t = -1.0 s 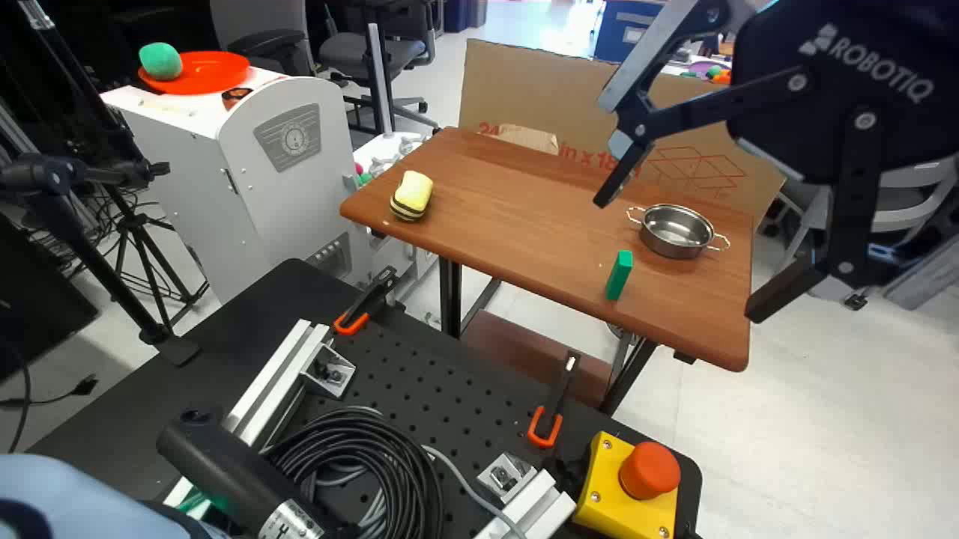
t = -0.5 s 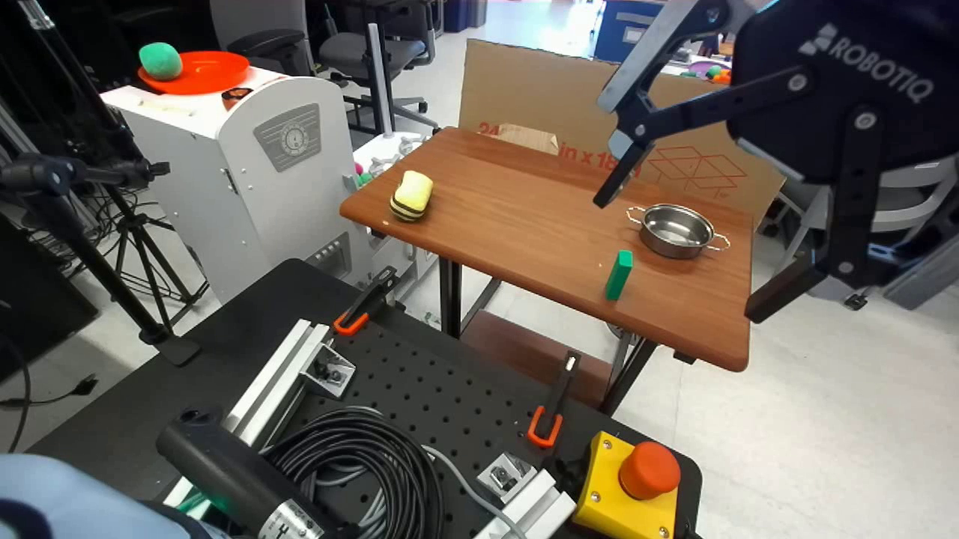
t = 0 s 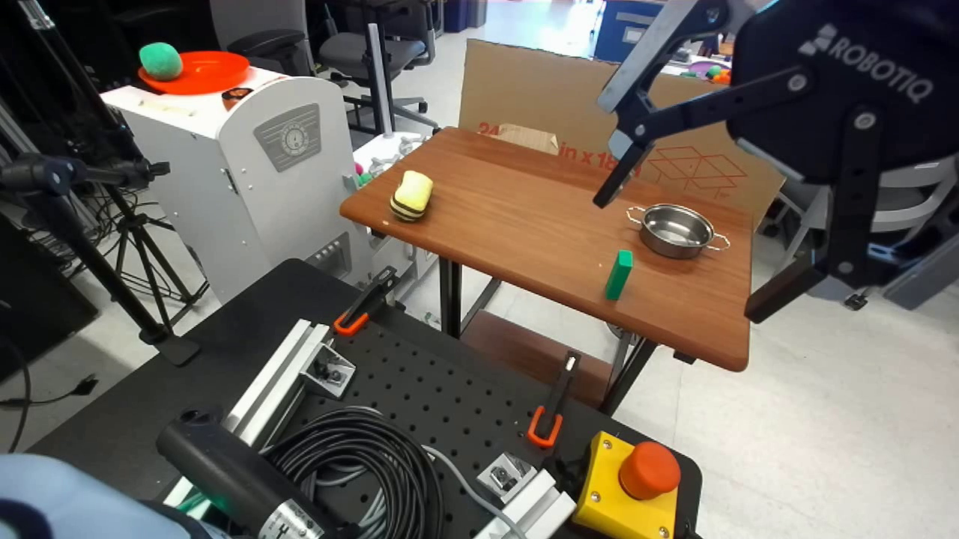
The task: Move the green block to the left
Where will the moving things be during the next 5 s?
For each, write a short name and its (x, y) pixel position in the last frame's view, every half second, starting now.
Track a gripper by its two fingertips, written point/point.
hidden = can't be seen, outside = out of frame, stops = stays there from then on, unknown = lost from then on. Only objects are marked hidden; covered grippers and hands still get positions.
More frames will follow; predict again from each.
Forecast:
green block: (619, 275) (619, 275) (619, 275) (619, 275) (619, 275) (619, 275) (604, 261) (531, 210) (511, 217) (491, 224) (479, 228)
robot gripper: (598, 204)/(752, 316) (574, 185)/(699, 247) (576, 212)/(676, 248) (594, 243)/(680, 272) (589, 253)/(665, 275) (594, 271)/(628, 280) (594, 261)/(613, 267) (522, 210)/(540, 216) (490, 209)/(527, 220) (458, 208)/(514, 225) (439, 208)/(506, 228)

